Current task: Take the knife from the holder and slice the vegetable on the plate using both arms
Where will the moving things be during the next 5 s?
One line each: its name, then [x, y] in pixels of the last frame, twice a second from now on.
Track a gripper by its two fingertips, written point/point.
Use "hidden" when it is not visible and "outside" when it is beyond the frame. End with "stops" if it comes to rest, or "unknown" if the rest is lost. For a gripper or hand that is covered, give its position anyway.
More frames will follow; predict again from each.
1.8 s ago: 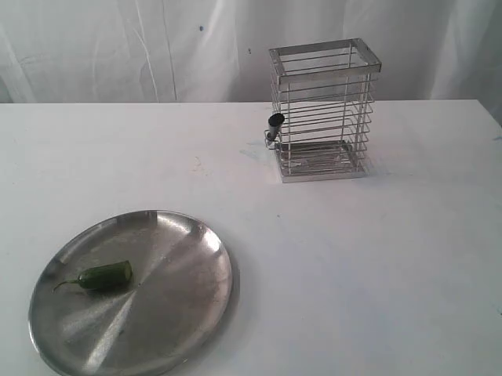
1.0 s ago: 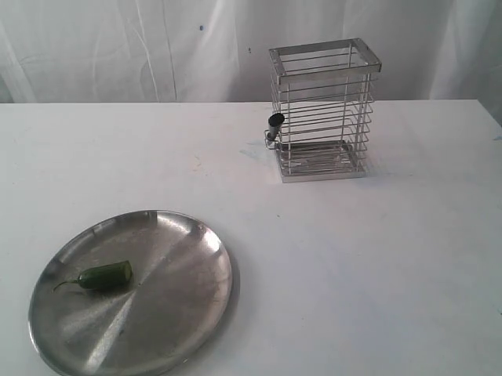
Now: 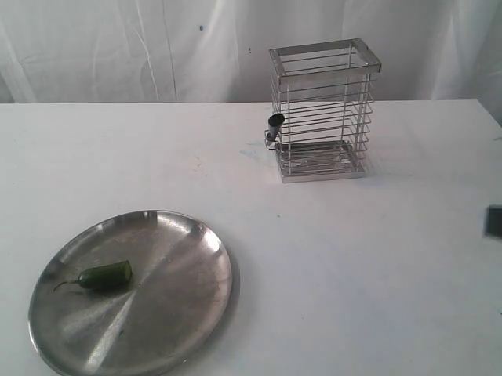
black knife: [274, 129] [274, 129] [274, 129] [274, 129] [274, 129] [267, 130] [268, 110] [276, 77] [310, 131] [350, 154] [362, 170]
wire knife holder: [322, 110] [322, 110] [322, 110] [322, 110] [322, 110] [289, 108] [264, 106] [259, 106] stops
robot's right gripper: outside [358, 132]/[389, 162] [272, 100]/[302, 127] [263, 110]/[291, 133] [264, 120]/[281, 134] [263, 123]/[278, 132] [264, 120]/[277, 122] [279, 59]/[293, 57] [335, 98]/[352, 91] [434, 131]/[451, 122] [446, 160]/[462, 148]

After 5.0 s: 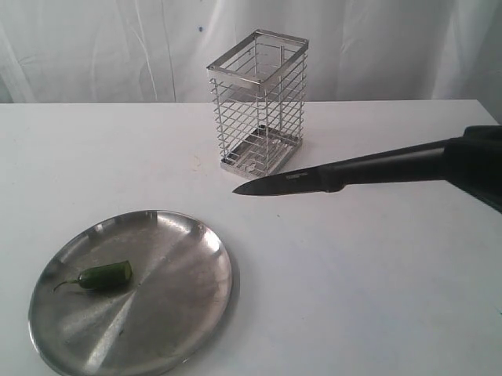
black knife: [362, 170] [345, 167] [351, 220] [352, 226] [326, 191] [298, 179] [293, 191] [297, 204] [301, 218] [284, 178] [269, 203]
robot's left gripper: outside outside [42, 151]/[46, 156] [166, 177]/[179, 217] [188, 201]/[197, 247] [200, 215]/[211, 260] [200, 215]/[209, 255] [204, 236]/[207, 254] [198, 232]/[201, 247] [199, 229]/[201, 234] [192, 252]/[194, 256]
robot's right gripper: [446, 160]/[462, 148] [436, 156]/[450, 142] [470, 203]/[477, 168] [469, 231]/[475, 190] [377, 184]/[390, 157] [319, 167]/[331, 140] [313, 160]/[325, 132] [313, 162]/[325, 134] [369, 235]/[376, 199] [394, 247]/[407, 198] [399, 229]/[401, 183]

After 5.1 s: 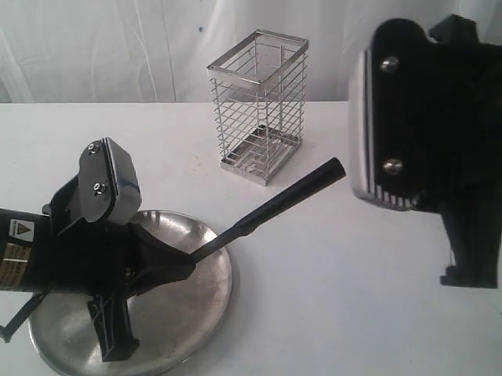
black knife: [267, 211] [265, 215] [266, 215] [265, 215] [264, 215] [255, 236] [267, 240] [231, 253] [223, 245] [217, 244] [214, 246]
robot's left gripper: [191, 263]/[192, 268] [189, 266]/[191, 270] [191, 269]/[193, 273] [191, 267]/[192, 272] [189, 264]/[191, 268] [167, 214]/[178, 237] [113, 147]/[144, 183] [64, 194]/[101, 221] outside outside outside
robot's right gripper: [376, 200]/[374, 154] [290, 229]/[280, 190] [286, 224]/[275, 188] [288, 220]/[278, 190] [287, 221]/[280, 201] [293, 230]/[289, 213] [312, 254]/[316, 239] [238, 279]/[249, 268] [228, 271]/[239, 261] [221, 273]/[233, 264] [218, 274]/[230, 265]

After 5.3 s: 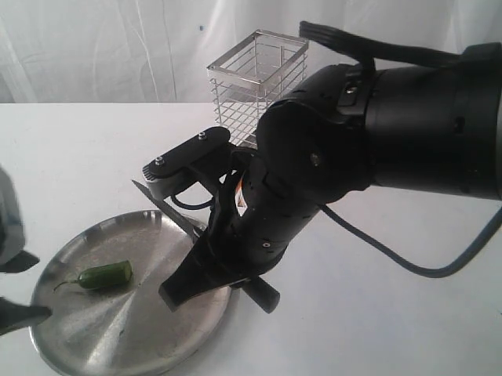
black knife: [212, 248] [206, 244] [203, 236] [194, 229] [223, 223] [236, 234] [209, 272] [179, 309] [165, 321] stops
green cucumber piece: [104, 276] [104, 276] [104, 276] [105, 275] [105, 289] [105, 300] [108, 302] stops
robot's left gripper: [29, 262]/[48, 316] [87, 258]/[93, 303] [103, 247]/[108, 289] [104, 266]/[109, 293] [86, 252]/[103, 274] [100, 304]/[125, 315] [93, 280]/[134, 294] [40, 225]/[88, 241] [40, 223]/[87, 238] [40, 222]/[87, 238] [46, 224]/[82, 236]
robot's right gripper: [216, 278]/[228, 268] [211, 273]/[223, 263] [204, 263]/[216, 254] [197, 254]/[209, 245] [211, 223]/[223, 216] [237, 266]/[249, 258] [214, 295]/[226, 285] [181, 335]/[193, 324] [167, 355]/[179, 344] [165, 344]/[177, 333] [164, 346]/[176, 335]

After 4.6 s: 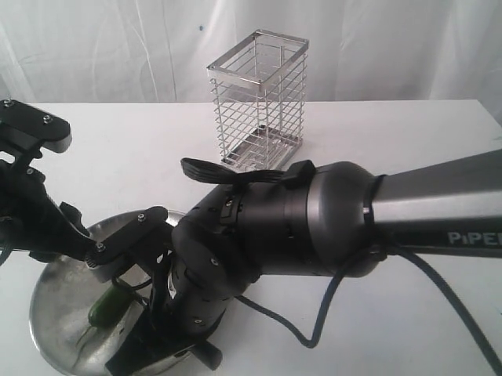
robot's left gripper: [40, 222]/[87, 238] [52, 226]/[77, 234] [49, 226]/[80, 235] [49, 225]/[80, 235] [50, 223]/[81, 233] [50, 224]/[81, 233] [61, 246]/[64, 247] [108, 235]/[111, 235] [105, 248]/[107, 248] [108, 257]/[110, 257] [115, 276]/[117, 276]

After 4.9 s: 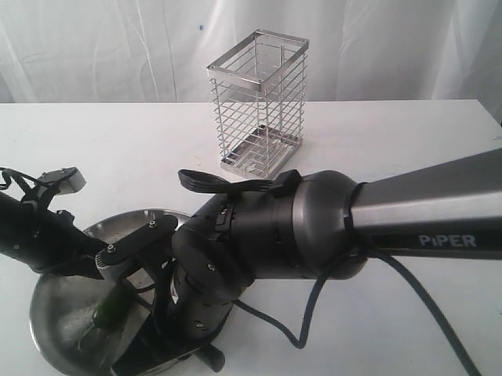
black knife: [163, 321] [163, 321] [165, 323] [167, 326] [166, 325] [162, 325] [155, 322] [150, 315] [151, 314] [167, 305] [174, 300]
green cucumber piece: [115, 304] [113, 305] [115, 306] [116, 306] [114, 305] [110, 305] [103, 304] [102, 301] [103, 301] [124, 288] [132, 282]
round steel plate: [131, 293] [131, 293] [131, 293] [131, 293] [132, 293] [133, 295] [133, 295] [133, 295] [133, 295] [144, 289] [152, 285]
robot's left gripper: [114, 274]/[116, 274] [118, 247]/[121, 247] [112, 276]/[115, 275] [125, 256]/[127, 255] [122, 261]/[124, 260] [117, 275]/[120, 274] [117, 271]/[120, 270] [112, 251]/[115, 250] [103, 258]/[105, 257] [102, 259]/[104, 259] [107, 251]/[110, 250]
robot's right gripper: [169, 348]/[181, 337] [170, 348]/[181, 337] [173, 351]/[185, 341] [178, 358]/[189, 348] [174, 356]/[185, 345] [168, 351]/[179, 340] [163, 347]/[174, 336] [160, 342]/[171, 332] [161, 343]/[172, 333] [180, 333]/[190, 323] [188, 326]/[198, 317]

